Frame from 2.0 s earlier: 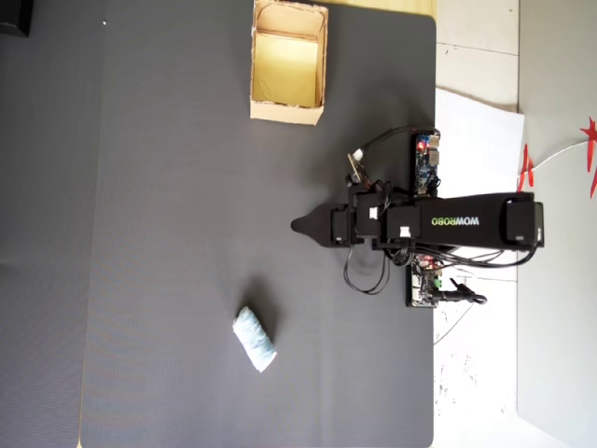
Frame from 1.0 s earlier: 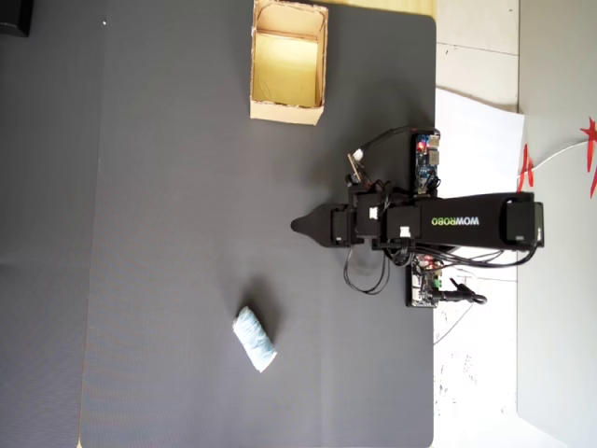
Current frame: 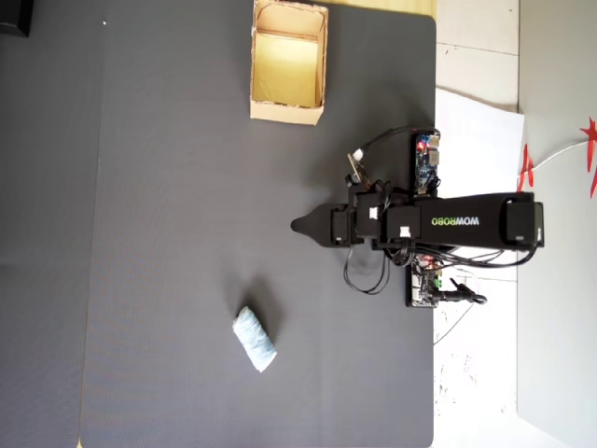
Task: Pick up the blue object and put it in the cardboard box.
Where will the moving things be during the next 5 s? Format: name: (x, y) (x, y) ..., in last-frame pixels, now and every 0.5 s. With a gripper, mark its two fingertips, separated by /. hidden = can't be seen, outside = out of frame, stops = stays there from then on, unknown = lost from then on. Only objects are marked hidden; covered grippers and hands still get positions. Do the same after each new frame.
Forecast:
black robot gripper: (292, 225)/(297, 227) (292, 225)/(297, 227) (292, 225)/(297, 227) (294, 255)/(298, 255) (306, 299)/(311, 294) (308, 315)/(317, 301) (273, 346)/(292, 323) (250, 353)/(270, 334) (240, 357)/(260, 339) (237, 357)/(258, 341) (238, 351)/(258, 337)

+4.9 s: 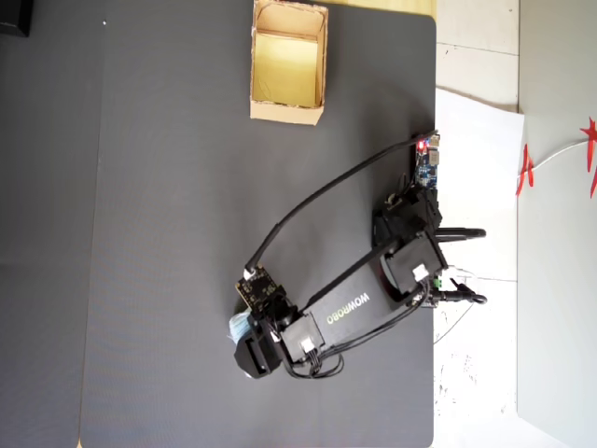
light blue cloth roll: (247, 344) (261, 317) (272, 266) (285, 182) (297, 105) (298, 59) (289, 45) (286, 40) stops
black robot gripper: (235, 357)/(256, 342) (249, 328)/(267, 317) (258, 273)/(271, 268) (274, 178)/(284, 189) (288, 91)/(295, 116) (292, 36)/(296, 75) (289, 20)/(293, 68) (283, 41)/(289, 84) (280, 106)/(288, 135) (282, 162)/(290, 180) (289, 189)/(299, 204)

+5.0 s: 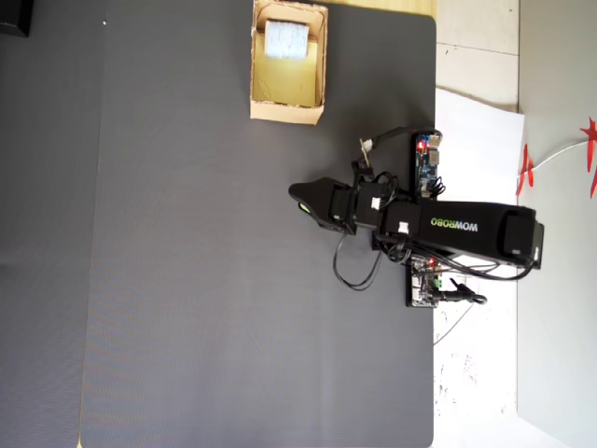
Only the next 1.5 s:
black robot gripper: (289, 189)/(299, 204) (293, 200)/(298, 204) stops

